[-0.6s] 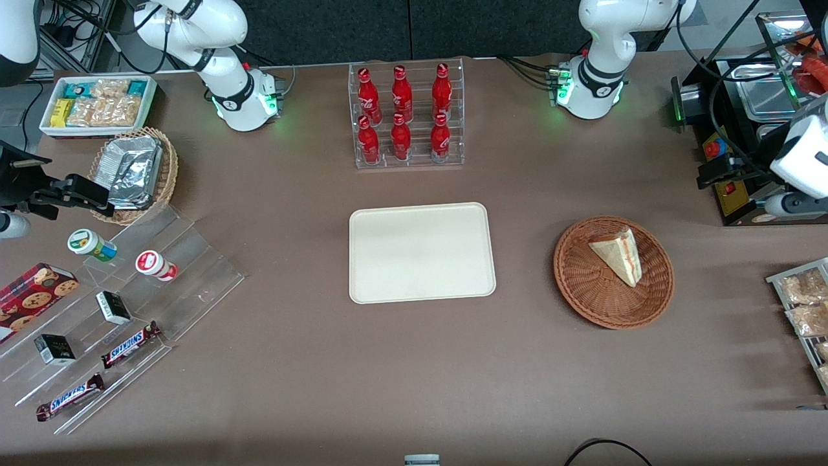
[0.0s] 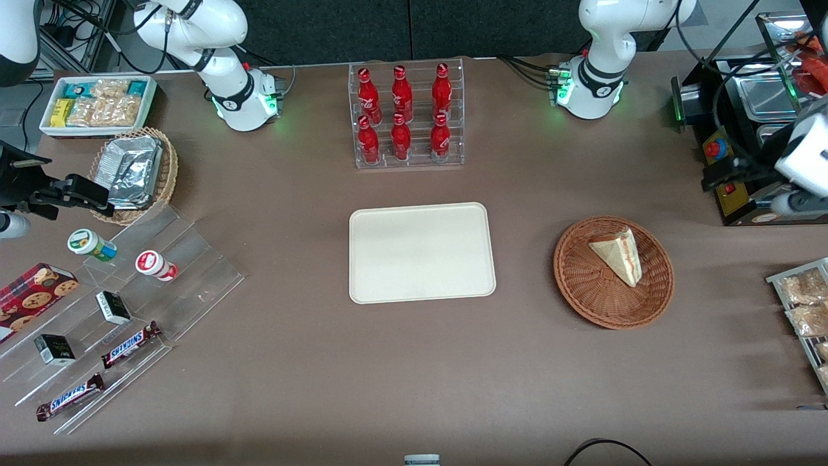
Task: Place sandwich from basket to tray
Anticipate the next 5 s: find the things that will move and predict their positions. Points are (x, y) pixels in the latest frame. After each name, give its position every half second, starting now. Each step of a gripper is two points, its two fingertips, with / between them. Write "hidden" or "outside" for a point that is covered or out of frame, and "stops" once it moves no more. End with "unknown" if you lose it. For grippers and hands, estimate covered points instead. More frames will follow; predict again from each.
triangular sandwich: (620, 255) (620, 255) (620, 255) (620, 255) (620, 255) (620, 255) (620, 255) (625, 251) (602, 240) (518, 233) (445, 237)
gripper: (705, 188)/(757, 184) (672, 237)/(713, 228) (651, 251)/(683, 234) (629, 252)/(657, 233) (615, 253)/(641, 235) (611, 256)/(636, 238) (612, 253)/(627, 243) (619, 247)/(627, 241) (616, 225)/(622, 222) (511, 213)/(519, 213) (435, 221)/(442, 221)

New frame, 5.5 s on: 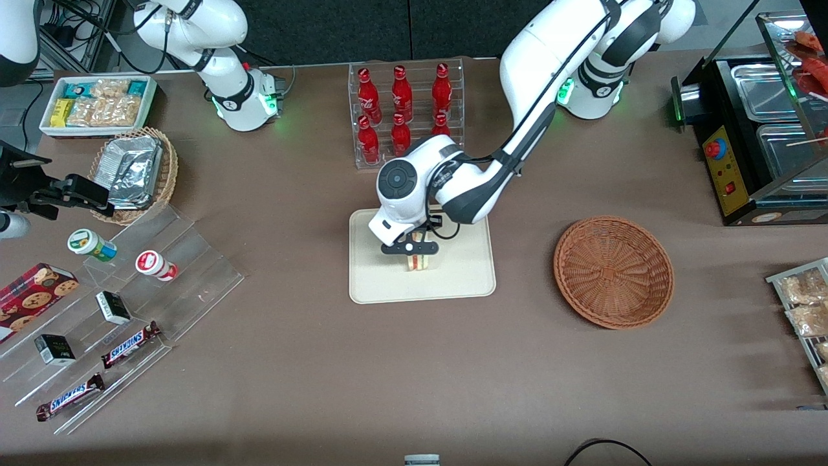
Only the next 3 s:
gripper: (415, 231)/(421, 231) (415, 234)/(422, 233) (411, 236)/(424, 236) (412, 228)/(449, 223) (484, 209)/(528, 199) (581, 175)/(633, 173) (662, 153)/(718, 153)

